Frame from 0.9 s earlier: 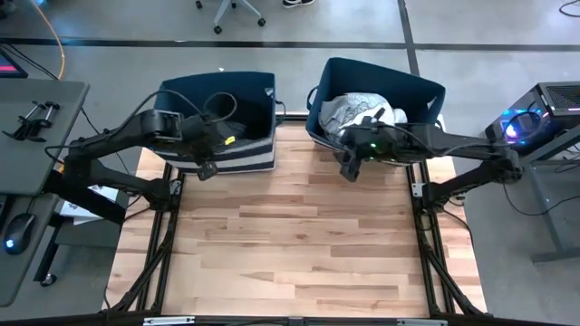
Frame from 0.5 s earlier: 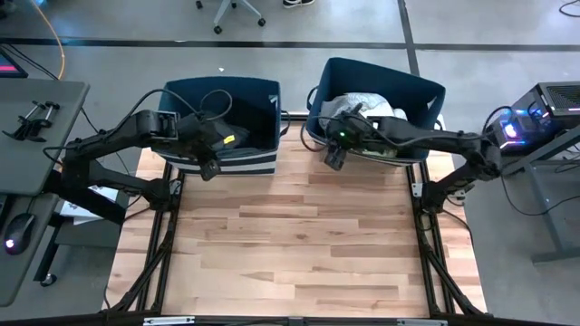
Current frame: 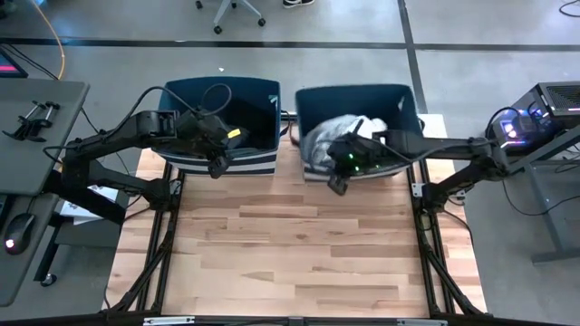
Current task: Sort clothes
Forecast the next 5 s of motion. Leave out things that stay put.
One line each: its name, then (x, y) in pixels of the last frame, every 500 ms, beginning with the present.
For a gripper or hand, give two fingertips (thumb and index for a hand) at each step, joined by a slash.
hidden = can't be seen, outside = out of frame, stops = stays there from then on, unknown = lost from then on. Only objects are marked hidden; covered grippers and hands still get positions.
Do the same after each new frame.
blue striped fabric basket: (358, 131) (373, 127) (378, 125) stops
pile of light clothes: (345, 141) (362, 136) stops
robot's left gripper: (227, 148)/(232, 158) (231, 146)/(236, 156) (231, 147)/(236, 156) (228, 174)/(228, 184) (221, 161)/(221, 166) (219, 158)/(219, 162) (233, 175)/(233, 179) (237, 179)/(237, 183) (230, 185)/(229, 190) (229, 194)/(228, 199) (231, 197)/(230, 203)
robot's right gripper: (328, 170)/(328, 170) (336, 155)/(336, 155) (345, 159)/(347, 155) (336, 149)/(339, 139) (374, 184)/(371, 178) (397, 180)/(395, 178) (385, 180)/(385, 180) (363, 199)/(363, 199) stops

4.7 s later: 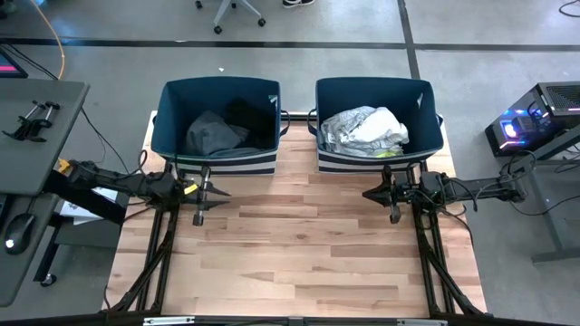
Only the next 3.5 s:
human hand: outside outside outside outside outside (3, 271)/(13, 248) (12, 257)/(15, 238) (27, 235)/(19, 221)
robot's left gripper: (231, 197)/(230, 203) (231, 197)/(230, 203) (231, 197)/(230, 203) (231, 197)/(230, 203) (228, 189)/(228, 194) (227, 184)/(227, 189) stops

